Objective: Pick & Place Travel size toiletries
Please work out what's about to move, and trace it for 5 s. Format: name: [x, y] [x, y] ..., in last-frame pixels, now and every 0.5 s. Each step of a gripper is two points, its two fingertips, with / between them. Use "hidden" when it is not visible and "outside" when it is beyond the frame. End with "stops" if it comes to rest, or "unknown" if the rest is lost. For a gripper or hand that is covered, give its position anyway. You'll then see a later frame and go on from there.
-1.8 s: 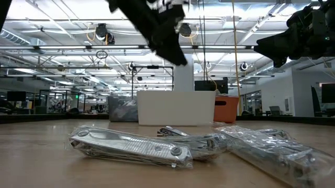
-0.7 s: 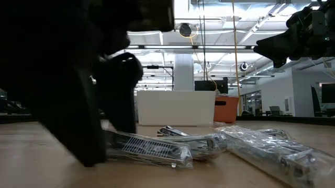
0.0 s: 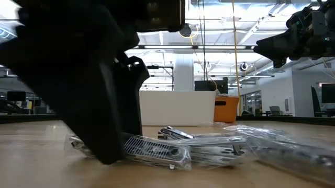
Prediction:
plastic-wrapped nail clipper with ribbed lever: [129, 149] [125, 145] [113, 119] [102, 92] [123, 84] [153, 80] [169, 87] [172, 93] [172, 93] hidden hidden
robot's left gripper: [113, 169]/outside [102, 172]/[93, 177] [107, 107]/[102, 106] [92, 93]/[89, 93] [164, 42]/[164, 41] [172, 62]/[172, 62] [171, 94]/[172, 94] [174, 95]/[174, 95] [169, 94]/[173, 95] [179, 76]/[183, 77] [180, 37]/[178, 29]

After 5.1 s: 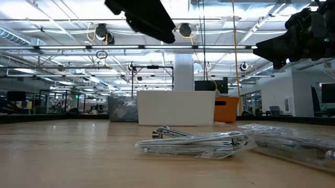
unwrapped silver nail clipper: [175, 135] [175, 135] [185, 128] [185, 135] [186, 135] [179, 122] [167, 67] [164, 49] [175, 56] hidden hidden
robot's left gripper: [177, 41]/[176, 31] [170, 98]/[166, 96] [181, 142]/[175, 148] [180, 150]/[173, 158] [176, 155]/[174, 156] [177, 122]/[176, 122] [149, 78]/[148, 78] [161, 42]/[162, 41] [173, 67]/[174, 67] [174, 99]/[176, 100] [178, 86]/[179, 87]

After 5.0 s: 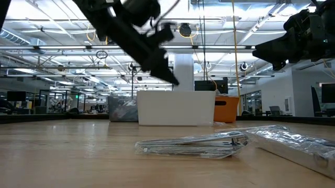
plastic-wrapped silver nail clipper: [193, 145] [193, 145] [193, 145] [193, 145] [191, 144] [187, 140] [183, 136] [162, 95] [137, 44] [155, 56] [172, 69]
robot's left gripper: [178, 86]/[179, 87] [190, 32]/[190, 29] [219, 72]/[229, 59] [220, 130]/[234, 150] [210, 144]/[220, 161] [202, 153]/[204, 156] [187, 154]/[187, 156] [189, 49]/[189, 47] [148, 38]/[148, 36] [154, 45]/[154, 43] [178, 67]/[179, 66]

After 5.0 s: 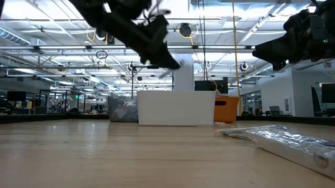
plastic-wrapped silver nail clipper: [172, 69] [180, 90] hidden hidden hidden hidden hidden hidden hidden hidden hidden
plastic-wrapped silver nail clipper: [254, 133] [254, 133] [254, 133] [254, 133] [254, 133] [254, 133] [254, 133] [254, 133] [247, 131] [230, 15] [181, 36]
robot's left gripper: [178, 67]/[179, 66] [183, 91]/[185, 91] [182, 90]/[186, 90] [189, 62]/[195, 59] [232, 22]/[234, 15] [266, 83]/[270, 82] [269, 114]/[273, 121] [267, 135]/[271, 147] [264, 137]/[264, 138] [246, 19]/[247, 17] [198, 34]/[198, 32]

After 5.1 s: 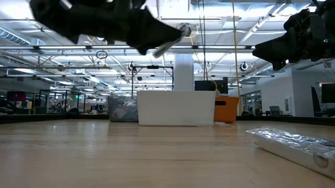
plastic-wrapped silver nail clipper: [172, 41] [171, 59] [164, 75] hidden hidden hidden hidden hidden hidden hidden hidden
large nail clipper in crinkled plastic: [297, 150] [297, 150] [297, 150] [297, 150] [297, 150] [297, 150] [297, 150] [306, 150] [315, 149] [318, 150] [318, 150]
robot's left gripper: [186, 35]/[186, 33] [179, 55]/[180, 54] [173, 75]/[174, 75] [174, 84]/[177, 83] [193, 59]/[197, 52] [259, 3]/outside [300, 77]/[310, 81] [285, 134]/[277, 150] [295, 125]/[288, 140] outside [319, 65]/[319, 65]

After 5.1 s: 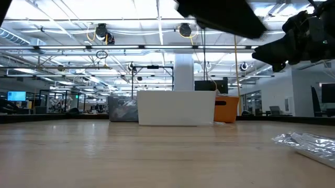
large nail clipper in crinkled plastic: [318, 150] [318, 150] [318, 150] [318, 150] [310, 142] [271, 102] [231, 62] hidden hidden hidden hidden
robot's left gripper: [275, 37]/[275, 37] [137, 12]/[137, 12] [102, 38]/[102, 38] [104, 43]/[104, 43] [104, 46]/[104, 45] [104, 46]/[104, 45] [104, 48]/[104, 47] [103, 50]/[104, 49] [104, 50]/[104, 49] [103, 50]/[104, 49] [82, 41]/[82, 41]
robot's right gripper: [257, 71]/[253, 74] [256, 64]/[253, 68] [256, 40]/[253, 48] [278, 35]/[259, 44] outside/[274, 111] outside/[274, 186] [251, 146]/[248, 145] [171, 61]/[171, 61] [181, 87]/[181, 88] [182, 79]/[182, 82] [239, 39]/[237, 44]

